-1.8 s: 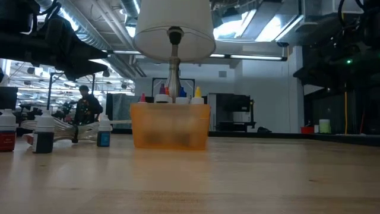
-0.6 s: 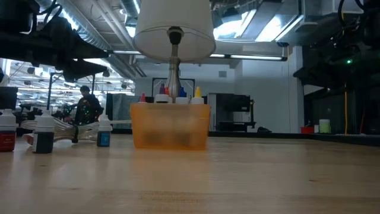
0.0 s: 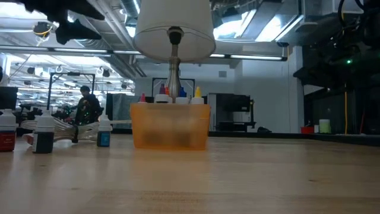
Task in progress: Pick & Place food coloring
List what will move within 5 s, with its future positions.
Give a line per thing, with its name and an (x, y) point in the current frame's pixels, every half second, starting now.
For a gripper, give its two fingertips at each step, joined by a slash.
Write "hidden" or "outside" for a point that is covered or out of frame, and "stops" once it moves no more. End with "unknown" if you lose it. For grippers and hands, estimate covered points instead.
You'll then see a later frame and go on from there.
robot's left gripper: (102, 38)/(105, 21) (109, 55)/(122, 37) (93, 80)/(109, 67) (103, 95)/(115, 86) (110, 90)/(107, 89) (113, 100)/(96, 101) (115, 115)/(95, 119) (122, 126)/(103, 132) (122, 126)/(103, 132) (118, 130)/(108, 134) (109, 132)/(102, 133)

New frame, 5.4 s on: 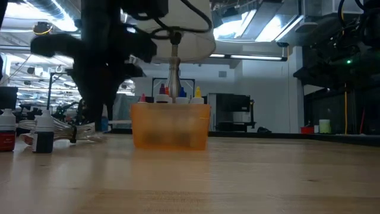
blue food coloring bottle: (102, 117) (120, 102) (137, 87) (154, 73) (168, 96) (179, 117) (181, 129) (178, 132) (165, 141) stops
robot's left gripper: (107, 118)/(102, 118) (102, 75)/(98, 74) (134, 49)/(133, 46) (155, 75)/(154, 73) (171, 96)/(171, 96) (181, 108)/(182, 108) (182, 120)/(183, 120) (184, 120)/(184, 120) (183, 112)/(183, 111) (148, 63)/(151, 54) (102, 44)/(97, 25)

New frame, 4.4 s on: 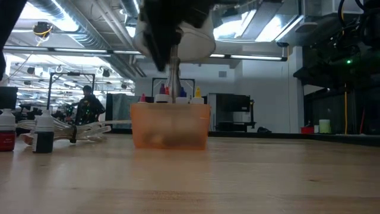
dark green food coloring bottle: (44, 133) (44, 133) (44, 133) (44, 133) (44, 133) (42, 133) (53, 121) (86, 88) (124, 65) (177, 82) (188, 99)
robot's left gripper: (163, 72)/(166, 66) (104, 42)/(100, 22) (60, 80)/(46, 68) (55, 117)/(36, 119) (53, 126)/(34, 129) (52, 126)/(39, 128) (45, 127)/(38, 128) (73, 80)/(69, 78) (127, 57)/(126, 55) (182, 72)/(183, 70) (192, 103)/(193, 103)

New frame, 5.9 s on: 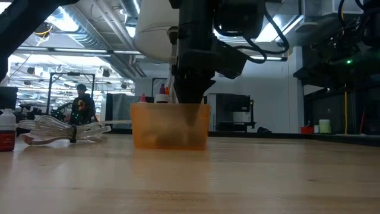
red food coloring bottle: (6, 131) (6, 131) (6, 131) (6, 131) (6, 131) (6, 131) (6, 131) (6, 131) (6, 132) (6, 128) (49, 114)
robot's left gripper: (189, 124)/(190, 125) (192, 111)/(196, 112) (184, 86)/(195, 83) (134, 76)/(145, 71) (67, 76)/(80, 72) (11, 79)/(26, 77) outside/(12, 111) (6, 129)/(18, 131) (5, 130)/(13, 131) (4, 130)/(6, 130) (40, 78)/(40, 76)

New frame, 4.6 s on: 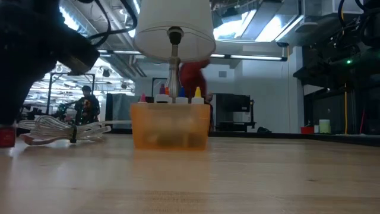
red food coloring bottle: (6, 127) (59, 110) (112, 93) (166, 76) (174, 106) (181, 126) (181, 131) (178, 136) stops
robot's left gripper: (5, 126)/(7, 126) (56, 67)/(56, 65) (117, 55)/(117, 52) (165, 73)/(165, 71) (176, 102)/(176, 102) (180, 119)/(180, 119) (184, 119)/(184, 119) (184, 102)/(186, 101) (165, 59)/(172, 49) (77, 61)/(76, 47) outside

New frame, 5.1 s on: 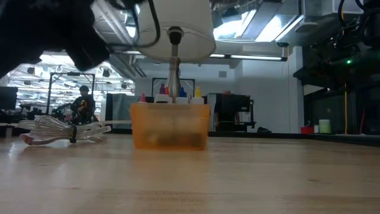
white-labeled dark food coloring bottle: hidden hidden hidden hidden hidden hidden hidden (85, 51) (123, 55) (154, 70) (176, 77)
robot's left gripper: outside outside outside outside outside outside (50, 91)/(51, 87) (97, 48)/(96, 44) (130, 45)/(132, 43) (157, 62)/(161, 62) (184, 79)/(188, 79)

